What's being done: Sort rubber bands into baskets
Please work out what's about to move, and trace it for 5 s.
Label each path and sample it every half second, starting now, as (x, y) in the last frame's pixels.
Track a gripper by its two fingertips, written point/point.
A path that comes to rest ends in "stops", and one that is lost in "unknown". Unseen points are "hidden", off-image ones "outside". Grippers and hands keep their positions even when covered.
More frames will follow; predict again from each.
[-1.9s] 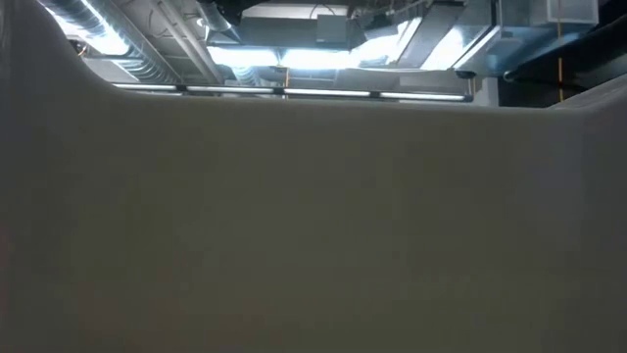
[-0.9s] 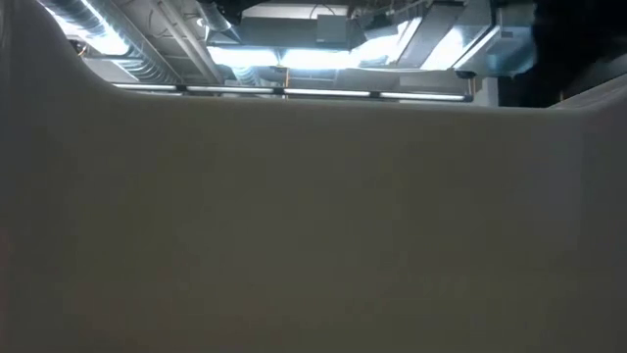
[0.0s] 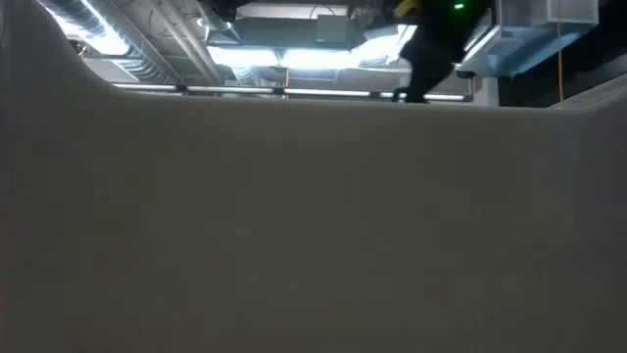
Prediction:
robot's left gripper: outside (274, 15)/(269, 7) (275, 13)/(270, 5) (275, 13)/(270, 5) (275, 13)/(270, 5) (275, 12)/(270, 4) (281, 14)/(277, 5) (288, 14)/(284, 4) stops
robot's right gripper: (407, 96)/(407, 96) (342, 82)/(343, 82) (314, 104)/(315, 104) (308, 127)/(319, 126) (320, 138)/(332, 136) (364, 102)/(370, 103) (458, 94)/(453, 99) outside/(610, 146) outside outside (619, 200)/(617, 199)

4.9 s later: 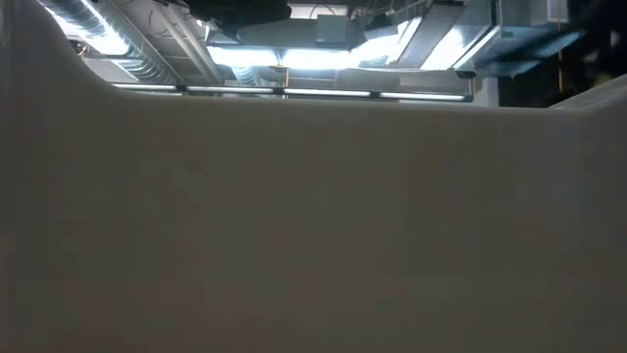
blue rubber band: hidden (492, 96) (448, 94) (393, 92) (344, 91) hidden hidden hidden hidden hidden hidden
robot's right gripper: outside (522, 112)/(521, 112) (448, 56)/(448, 56) (397, 73)/(397, 72) (346, 78)/(347, 78) (324, 99)/(325, 99) (318, 142)/(327, 141) (348, 109)/(355, 110) (420, 70)/(419, 78) (473, 108)/(465, 113) (550, 149)/(534, 153)

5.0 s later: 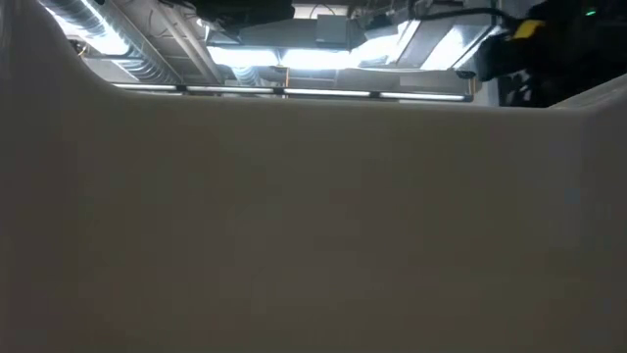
blue rubber band: hidden hidden hidden hidden hidden (542, 89) (447, 90) (381, 90) hidden hidden hidden
robot's right gripper: (550, 149)/(534, 153) outside outside outside outside (534, 64)/(534, 64) (444, 70)/(444, 70) (381, 74)/(381, 74) (347, 87)/(347, 87) (330, 135)/(331, 135) (329, 131)/(340, 129)

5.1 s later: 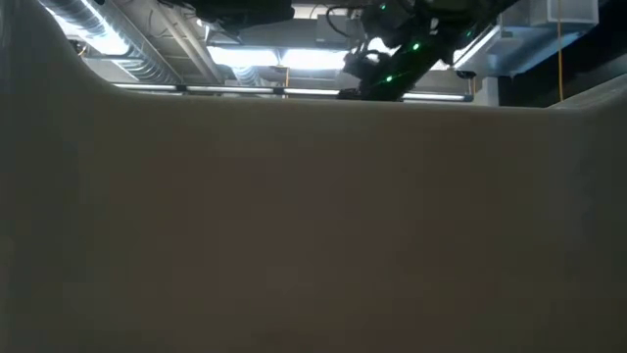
robot's right gripper: (334, 124)/(344, 122) (404, 85)/(406, 92) (515, 84)/(501, 98) outside/(614, 160) outside outside (555, 185)/(554, 185) (431, 144)/(431, 144) (384, 120)/(384, 120) (353, 102)/(354, 102) (331, 101)/(332, 101)

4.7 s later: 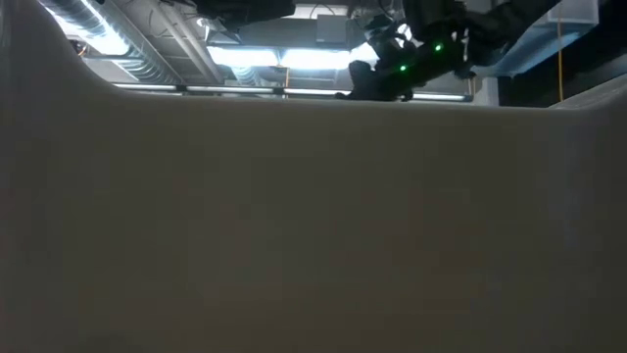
robot's left gripper: (292, 8)/(290, 0) (292, 9)/(290, 0) (292, 9)/(290, 1) (292, 9)/(290, 0) (291, 12)/(289, 5) (290, 8)/(289, 7) (268, 34)/(268, 34) (211, 53)/(211, 53) (180, 81)/(180, 81) (164, 83)/(164, 83) (150, 75)/(150, 75)
robot's right gripper: (344, 92)/(345, 92) (330, 117)/(330, 117) (332, 142)/(333, 142) (328, 147)/(337, 146) (359, 109)/(363, 110) (413, 94)/(413, 95) (449, 98)/(449, 99) (463, 98)/(462, 99) (477, 119)/(476, 120) (489, 102)/(488, 103) (497, 86)/(495, 87)

